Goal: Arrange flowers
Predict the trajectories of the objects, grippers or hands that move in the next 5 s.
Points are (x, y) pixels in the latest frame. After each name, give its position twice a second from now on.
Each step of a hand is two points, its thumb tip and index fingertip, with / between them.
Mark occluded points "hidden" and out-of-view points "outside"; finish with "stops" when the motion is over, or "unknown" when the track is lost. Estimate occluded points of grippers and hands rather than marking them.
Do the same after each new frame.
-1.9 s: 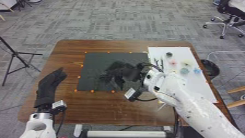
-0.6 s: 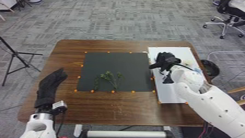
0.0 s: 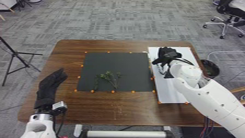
green leafy sprig: (157, 64) (157, 64) (160, 64) (154, 64) (144, 66) (127, 76) (135, 74) (138, 74) (131, 77) (125, 77) (125, 77)
dark green stem: (162, 66) (162, 66) (162, 66) (155, 66) (146, 67) (131, 74) (137, 72) (139, 73) (134, 77) (129, 76) (129, 75)
right robot hand: (152, 63)/(160, 51) (155, 67)/(162, 57) (160, 69)/(160, 62) (156, 67)/(157, 62) (147, 68)/(148, 64) (132, 76)/(132, 72) (139, 75)/(138, 71) (141, 77)/(140, 73) (134, 81)/(133, 77) (129, 79)/(127, 75) (131, 76)/(128, 70)

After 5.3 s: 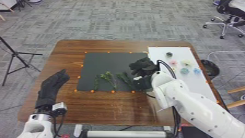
right robot hand: (132, 74)/(129, 66) (125, 74)/(121, 69) (122, 75)/(122, 74) (122, 74)/(124, 74) (123, 69)/(128, 69) (121, 69)/(127, 68) (119, 73)/(125, 73) (123, 72)/(127, 72) (128, 75)/(131, 73) (133, 79)/(134, 75) (135, 82)/(134, 76)

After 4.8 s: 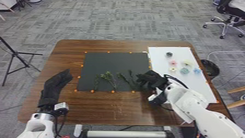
white daisy flower: (173, 70) (173, 70) (173, 70) (173, 70) (173, 70) (173, 71) (154, 70) (118, 64) (91, 65) (80, 77) (83, 80)
left robot hand: (73, 77)/(69, 69) (73, 77)/(69, 69) (73, 77)/(69, 69) (73, 77)/(69, 69) (72, 78)/(68, 70) (71, 78)/(67, 70) (61, 79)/(58, 72) (59, 79)/(56, 72) (61, 79)/(58, 72) (63, 79)/(60, 71) (65, 79)/(62, 72)
right robot hand: (137, 81)/(136, 76) (132, 83)/(132, 77) (159, 57)/(162, 51) (168, 66)/(171, 60) (170, 69)/(171, 64) (171, 72)/(171, 68) (154, 70)/(153, 66) (119, 64)/(117, 60) (92, 65)/(90, 61) (81, 76)/(78, 72) (85, 79)/(80, 76)

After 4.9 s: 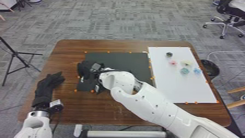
white daisy flower: (82, 79) (87, 83) stops
pale teal flower: (185, 71) (185, 71) (185, 71) (185, 71) hidden (185, 71) (185, 71) (185, 73) (174, 61) (127, 58) (103, 69)
left robot hand: (65, 79)/(62, 72) (65, 79)/(63, 72) (65, 78)/(62, 71) (65, 77)/(62, 70) (64, 79)/(60, 71) (65, 79)/(62, 71) (68, 79)/(64, 71) (68, 79)/(65, 71) (67, 80)/(64, 71) (67, 79)/(64, 71) (69, 79)/(67, 71)
right robot hand: (84, 79)/(80, 75) (88, 83)/(84, 79) (89, 82)/(82, 76) (85, 71)/(80, 65) (141, 41)/(139, 28) (176, 59)/(177, 50) (182, 74)/(183, 67) (182, 77)/(183, 72) (170, 61)/(173, 57) (124, 58)/(123, 54) (100, 68)/(99, 65)

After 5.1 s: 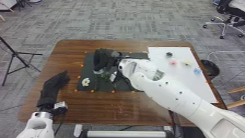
pale teal flower: (98, 71) (98, 75) (99, 73) (96, 70) (95, 73) (92, 71) stops
light blue flower: (197, 71) (197, 71) (197, 71) (197, 71) (197, 71) (197, 71) (197, 71) hidden (197, 71) (197, 71) (186, 64)
right robot hand: (96, 71)/(94, 67) (96, 74)/(94, 70) (97, 72)/(95, 68) (94, 69)/(92, 65) (94, 72)/(91, 67) (92, 61)/(87, 50) (119, 38)/(117, 25) (170, 41)/(174, 31) (187, 59)/(192, 51) (193, 72)/(197, 67) (184, 66)/(188, 60)

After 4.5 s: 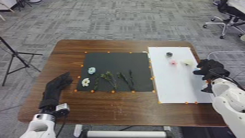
light blue flower: (197, 71) (186, 64) (176, 56) (141, 63) (107, 70) (103, 72) (103, 72) (102, 72) (107, 73) stops
left robot hand: (72, 80)/(69, 72) (72, 80)/(69, 72) (71, 81)/(68, 73) (71, 80)/(68, 72) (72, 79)/(69, 71) (73, 78)/(70, 70) (74, 77)/(71, 70) (74, 77)/(71, 70) (74, 77)/(70, 70) (73, 77)/(70, 70) (50, 72)/(48, 67)
right robot hand: (193, 72)/(197, 67) (184, 66)/(188, 60) (176, 59)/(178, 54) (142, 65)/(143, 60) (109, 71)/(108, 66) (105, 73)/(103, 68) (105, 72)/(102, 68) (106, 72)/(102, 68) (108, 73)/(103, 67) (105, 55)/(102, 38) (156, 37)/(160, 21)

